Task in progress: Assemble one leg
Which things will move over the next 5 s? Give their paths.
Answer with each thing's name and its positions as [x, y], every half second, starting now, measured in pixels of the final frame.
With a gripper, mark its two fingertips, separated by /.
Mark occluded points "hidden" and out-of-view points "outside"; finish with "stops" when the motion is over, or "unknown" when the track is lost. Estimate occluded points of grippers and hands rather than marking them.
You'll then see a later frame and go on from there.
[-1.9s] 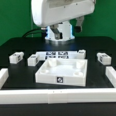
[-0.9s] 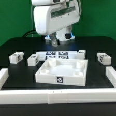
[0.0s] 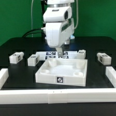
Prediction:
white square tabletop: [63, 71] [63, 71] [63, 71] [62, 72] [62, 72] [70, 74] [83, 75] [86, 77] stops
gripper: [61, 55]/[66, 49] [61, 57]/[65, 51] [64, 65]/[66, 59] [63, 66]/[65, 61] [64, 64]/[64, 63] [64, 64]/[64, 63] [75, 67]/[74, 67] [80, 69]/[79, 68] [80, 69]/[79, 68] [80, 72]/[79, 65] [80, 72]/[79, 65]

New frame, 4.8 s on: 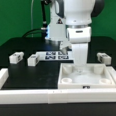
gripper: [80, 72]/[79, 65] [80, 60]/[81, 55] [81, 55]/[85, 51] [78, 53]/[92, 50] [87, 52]/[103, 50] [89, 52]/[105, 50] [89, 50]/[104, 49] [93, 51]/[108, 50] [96, 55]/[111, 53] [99, 55]/[114, 54] [96, 57]/[110, 56]

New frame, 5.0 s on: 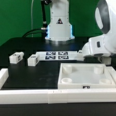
white table leg: [104, 59] [105, 59] [104, 54] [103, 48] [103, 45] [103, 40] [102, 38] [103, 43] [104, 51] [102, 53] [110, 59]
gripper: [96, 57]/[110, 56] [99, 57]/[108, 56] [100, 57]/[107, 57] [98, 46]/[105, 46] [99, 46]/[106, 45] [97, 43]/[104, 42] [96, 41]/[104, 40] [96, 48]/[104, 47] [99, 55]/[108, 54] [97, 62]/[106, 60] [105, 65]/[114, 64]

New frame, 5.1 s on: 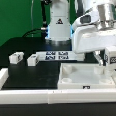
white table leg: [111, 60] [110, 64] [109, 68] [109, 67] [108, 66] [106, 65] [105, 64] [106, 65] [107, 66] [107, 68] [107, 69]
gripper: [105, 65]/[114, 64] [103, 70]/[113, 68] [101, 73]/[111, 72] [103, 72]/[112, 70] [102, 71]/[112, 70] [98, 70]/[107, 69] [99, 70]/[109, 69] [101, 73]/[110, 72] [99, 74]/[111, 73] [95, 75]/[115, 72] [96, 66]/outside

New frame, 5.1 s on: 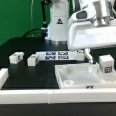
white square tabletop: [84, 78] [84, 78] [84, 78] [84, 77] [83, 77] [86, 77] [87, 78] stops
white table leg: [107, 69] [107, 69] [107, 69] [105, 69] [103, 68] [106, 69] [107, 69] stops
gripper: [96, 64]/outside [96, 65]/outside [97, 68]/outside [99, 70]/[111, 67] [100, 69]/[110, 67] [101, 68]/[112, 69] [101, 67]/[109, 71] [102, 66]/[110, 72] [99, 65]/outside [94, 68]/outside [97, 69]/outside

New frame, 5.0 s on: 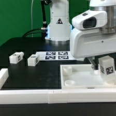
white table leg: [107, 70] [108, 70] [109, 71] [110, 71] [110, 71] stops
gripper: [97, 69]/outside [103, 68]/[113, 66] [103, 68]/[114, 68] [105, 67]/[114, 70] [108, 67]/[114, 70] [107, 65]/outside [102, 67]/outside [99, 71]/outside [105, 71]/outside [104, 71]/[115, 71] [108, 70]/[115, 72]

